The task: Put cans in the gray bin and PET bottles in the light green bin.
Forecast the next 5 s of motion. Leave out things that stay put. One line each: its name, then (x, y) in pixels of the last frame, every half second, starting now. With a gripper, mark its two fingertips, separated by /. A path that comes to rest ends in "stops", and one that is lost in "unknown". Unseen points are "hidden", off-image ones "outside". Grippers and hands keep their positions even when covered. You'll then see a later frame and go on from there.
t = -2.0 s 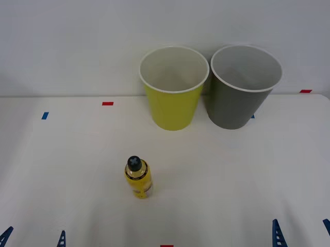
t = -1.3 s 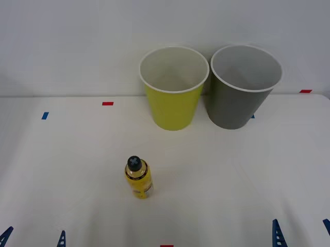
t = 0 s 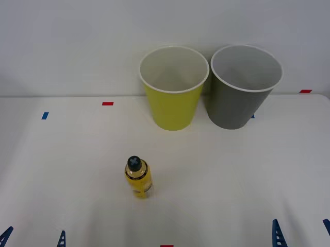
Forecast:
robot's left gripper: (61, 233)/(14, 229) (61, 233)/(14, 229) (64, 237)/(18, 233) (75, 232)/(36, 216) (95, 222)/(63, 198) (114, 214)/(86, 186) (130, 204)/(104, 176) (145, 195)/(120, 167) (155, 188)/(130, 160) (164, 183)/(138, 156) (164, 179)/(142, 155)

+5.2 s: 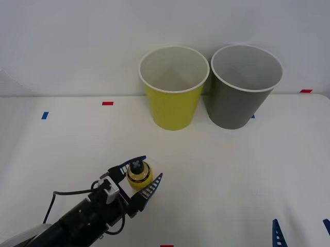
yellow-labeled PET bottle with black cap: (140, 180) (143, 178) (140, 169) (138, 158) (116, 137) (90, 114) (63, 90) (61, 61) (78, 32) (108, 16) (142, 4)
robot's left gripper: (160, 174)/(146, 159) (156, 170)/(150, 164) (155, 169)/(150, 163) (153, 155)/(148, 148) (137, 137)/(132, 131) (114, 112)/(107, 106) (86, 83)/(78, 76) (86, 54)/(77, 46) (99, 21)/(91, 16) outside outside

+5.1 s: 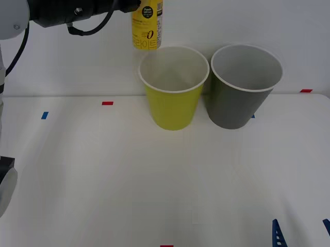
yellow-labeled PET bottle with black cap: (147, 3) (169, 12) (179, 22) (177, 21) (178, 48) (173, 86) (168, 86) (167, 86) (167, 87) stops
robot's left gripper: outside outside (193, 8)/(186, 5) (189, 5)/(183, 2) (195, 3)/outside (201, 4)/outside (202, 3)/outside (189, 9)/outside (153, 22)/outside (119, 54)/(83, 34) (99, 79)/(61, 65)

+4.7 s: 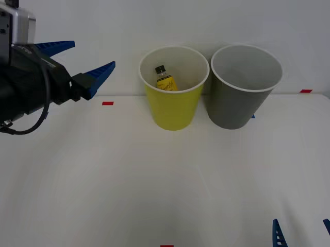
robot's left gripper: (111, 65)/(75, 46) (94, 85)/(55, 73) (82, 107)/(46, 101) (66, 149)/(34, 146) (43, 196)/(5, 197) (36, 215)/outside (26, 212)/outside (27, 218)/outside stops

